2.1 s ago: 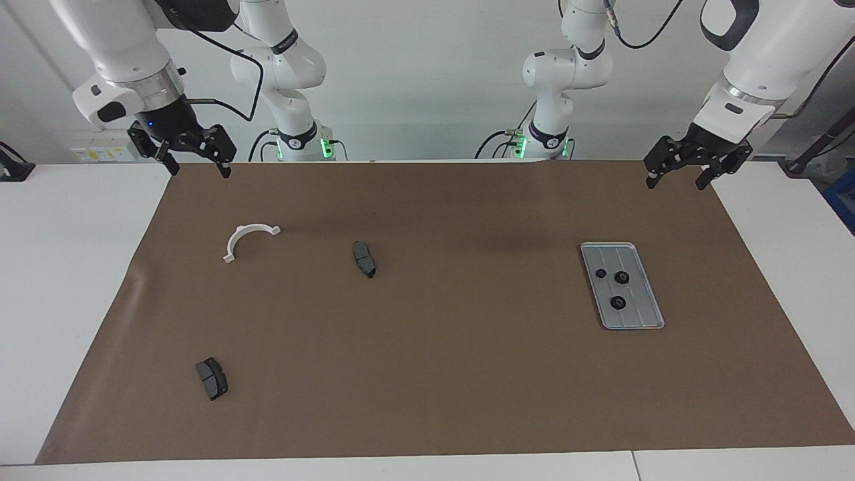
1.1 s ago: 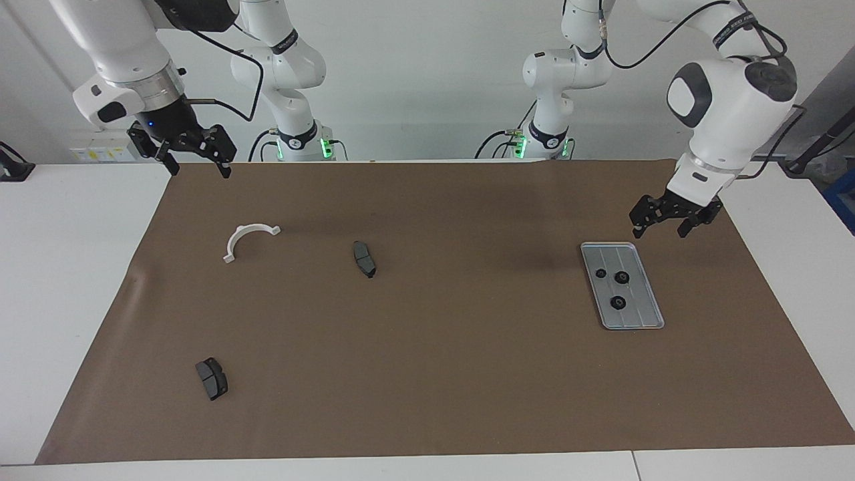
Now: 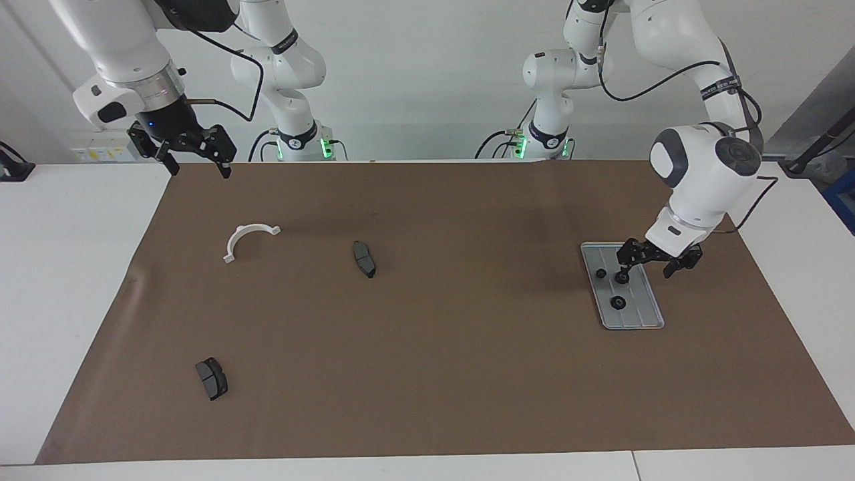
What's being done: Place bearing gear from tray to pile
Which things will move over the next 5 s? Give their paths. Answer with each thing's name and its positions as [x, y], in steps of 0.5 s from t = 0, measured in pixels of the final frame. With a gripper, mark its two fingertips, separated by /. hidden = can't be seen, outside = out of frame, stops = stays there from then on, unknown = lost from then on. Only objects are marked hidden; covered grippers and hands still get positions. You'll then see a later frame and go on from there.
black bearing gear: [621, 277] [621, 277] [621, 277] [621, 277] [621, 277] [621, 277] [621, 277] [617, 278] [589, 279] [514, 270] [463, 265]
robot's left gripper: [630, 280]/[669, 288] [619, 281]/[657, 293] [617, 277]/[648, 289] [616, 274]/[641, 285] [611, 270]/[635, 281] [615, 272]/[630, 279] [617, 272]/[629, 278] [613, 275]/[626, 280] [545, 275]/[559, 277] [488, 267]/[501, 266] [457, 265]/[470, 262]
robot's right gripper: [177, 172]/[225, 174] [178, 172]/[226, 175] [178, 172]/[226, 175] [178, 172]/[226, 175] [178, 172]/[226, 174] [178, 172]/[226, 174] [178, 171]/[226, 174] [178, 171]/[226, 174] [177, 173]/[225, 176] [181, 193]/[228, 196] [193, 233]/[239, 234]

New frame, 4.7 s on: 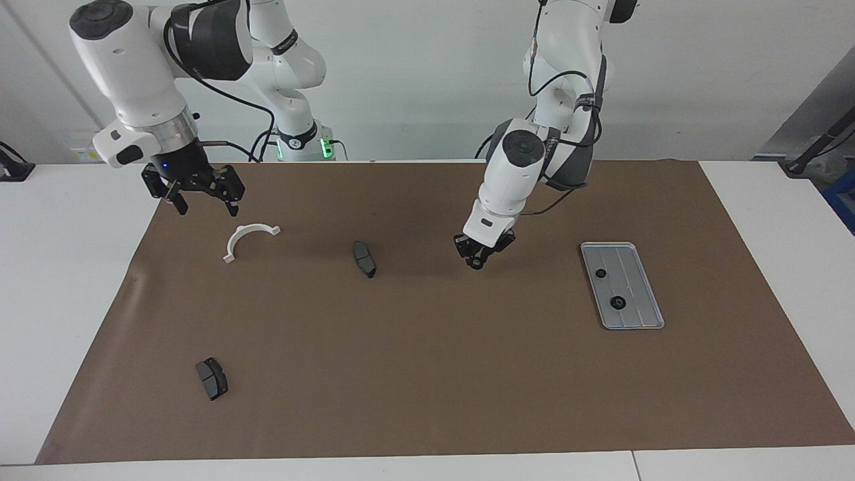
black bearing gear: [474, 263] [453, 267] [448, 281] [448, 281] [448, 281] [448, 281] [448, 281] [448, 281] [448, 281] [438, 279] [411, 279]
robot's left gripper: [468, 263]/[481, 261] [446, 269]/[458, 266] [434, 272]/[455, 268] [453, 282]/[481, 276] [534, 300]/[563, 297] [594, 301]/[623, 302] [608, 305]/[634, 304] [614, 308]/[639, 306] [617, 312]/[640, 309] [615, 313]/[635, 311] [616, 313]/[632, 311]
robot's right gripper: [185, 212]/[232, 213] [208, 244]/[254, 243] [251, 265]/[294, 263] [280, 264]/[322, 263] [341, 266]/[381, 263] [402, 268]/[439, 264] [428, 282]/[463, 276] [433, 283]/[464, 277] [439, 284]/[456, 281] [441, 283]/[454, 281] [405, 281]/[419, 281]

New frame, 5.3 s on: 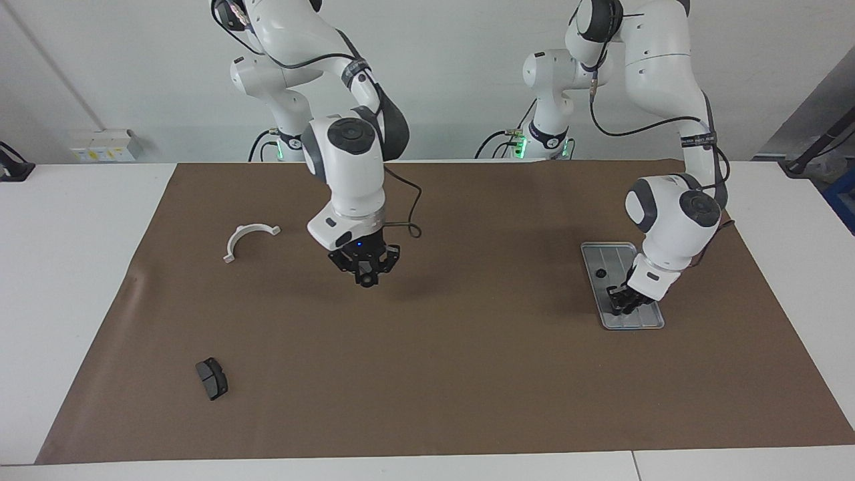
black bearing gear: [366, 281] [289, 295] [253, 305] [249, 310] stops
black bearing gear: [617, 302] [618, 302] [565, 296] [495, 283] [474, 281] stops
robot's left gripper: [618, 313]/[629, 312] [619, 311]/[628, 310] [570, 305]/[579, 303] [493, 289]/[501, 286] [453, 278]/[466, 274] [476, 291]/[491, 284] [561, 305]/[578, 301] [601, 289]/[620, 288] [616, 279]/[636, 280] [608, 277]/[627, 276] [591, 279]/[608, 276]
robot's right gripper: [361, 281]/[377, 281] [286, 295]/[301, 294] [239, 305]/[254, 304] [240, 311]/[256, 310] [228, 309]/[266, 307] [227, 307]/[268, 304] [271, 291]/[313, 290] [346, 271]/[387, 268] [407, 269]/[445, 266] [444, 278]/[480, 274] [451, 282]/[487, 277]

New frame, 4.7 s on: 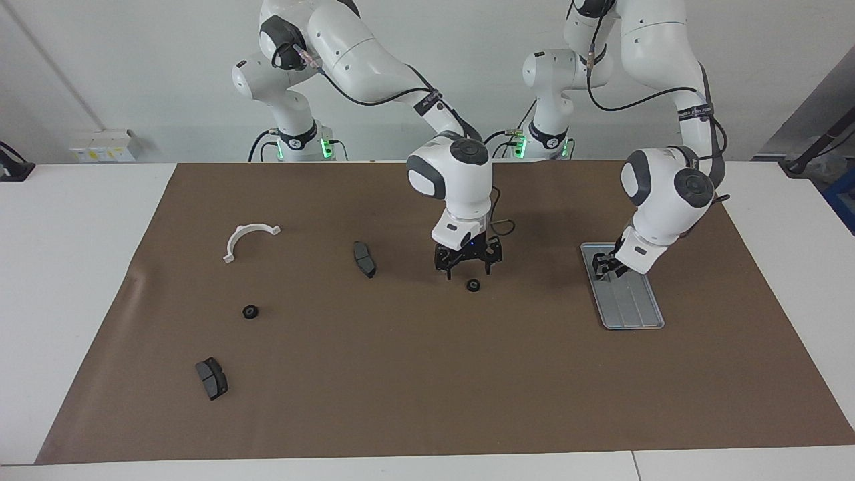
black bearing gear: [473, 285] [473, 285] [473, 285] [473, 285] [473, 285] [457, 287] [401, 289] [328, 302] [289, 304] [278, 294] [282, 287]
small black bearing gear: [600, 273] [600, 273] [600, 273] [600, 273] [600, 273] [600, 273] [599, 273] [582, 276] [509, 273] [461, 277] [454, 283]
robot's left gripper: [600, 278]/[618, 275] [593, 277]/[610, 274] [595, 275]/[610, 271] [595, 275]/[609, 272] [596, 276]/[608, 273] [598, 275]/[606, 274] [602, 278]/[610, 276] [580, 281]/[589, 279] [509, 270]/[518, 267] [457, 281]/[466, 278] [451, 286]/[460, 283]
robot's right gripper: [450, 278]/[486, 274] [450, 287]/[486, 281] [458, 292]/[481, 288] [464, 292]/[479, 290] [466, 292]/[479, 290] [460, 294]/[474, 292] [390, 292]/[406, 293] [315, 307]/[331, 308] [268, 319]/[284, 319] [273, 297]/[287, 297] [270, 286]/[299, 286]

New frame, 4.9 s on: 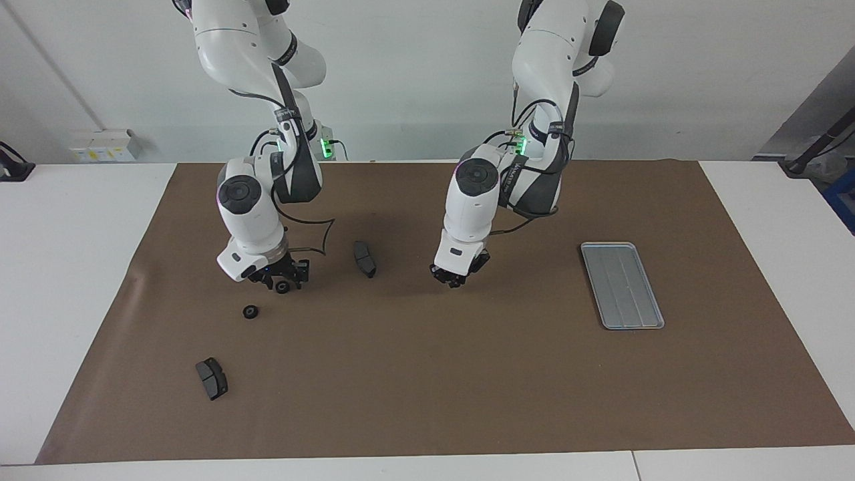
robot's left gripper: [451, 286]/[460, 282] [449, 288]/[458, 285] [448, 288]/[456, 285] [441, 288]/[461, 282] [467, 301]/[497, 288] [583, 300]/[618, 294] [639, 289]/[675, 289] [651, 255]/[694, 256] [651, 209]/[699, 211] [628, 213]/[674, 217] [634, 215]/[679, 217]
robot's right gripper: [272, 287]/[297, 287] [260, 285]/[298, 285] [253, 287]/[295, 287] [277, 281]/[320, 281] [298, 279]/[340, 279] [370, 275]/[412, 274] [428, 277]/[465, 276] [436, 286]/[473, 284] [439, 288]/[465, 286] stops

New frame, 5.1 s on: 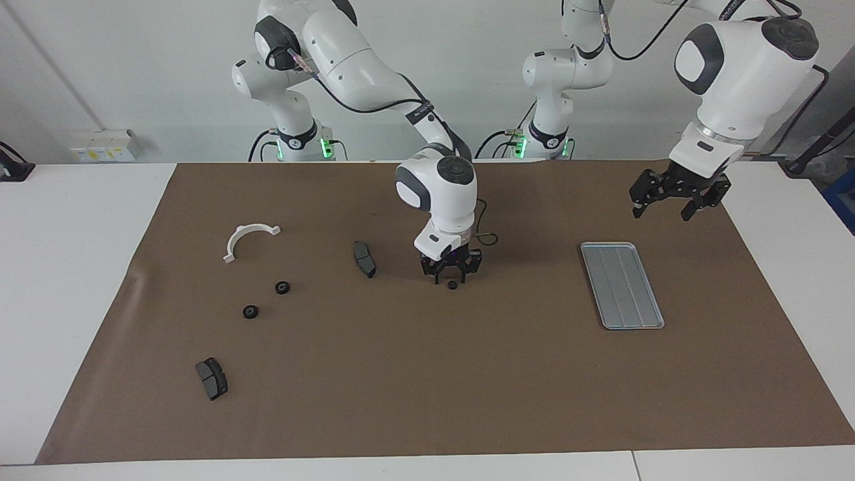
small black bearing gear: [453, 285] [453, 285] [453, 285] [453, 285] [454, 285] [445, 288] [380, 296] [305, 318] [278, 328] stops
robot's left gripper: [639, 214]/[684, 217] [653, 214]/[698, 215] [655, 214]/[700, 215] [652, 214]/[697, 215] [653, 198]/[701, 200] stops
robot's right gripper: [438, 283]/[462, 282] [441, 282]/[461, 281] [446, 282]/[464, 281] [446, 283]/[462, 282] [450, 283]/[458, 283] [444, 286]/[451, 286] [376, 290]/[385, 291] [298, 314]/[306, 314] [271, 324]/[279, 324] [270, 326]/[286, 326] [242, 311]/[284, 313]

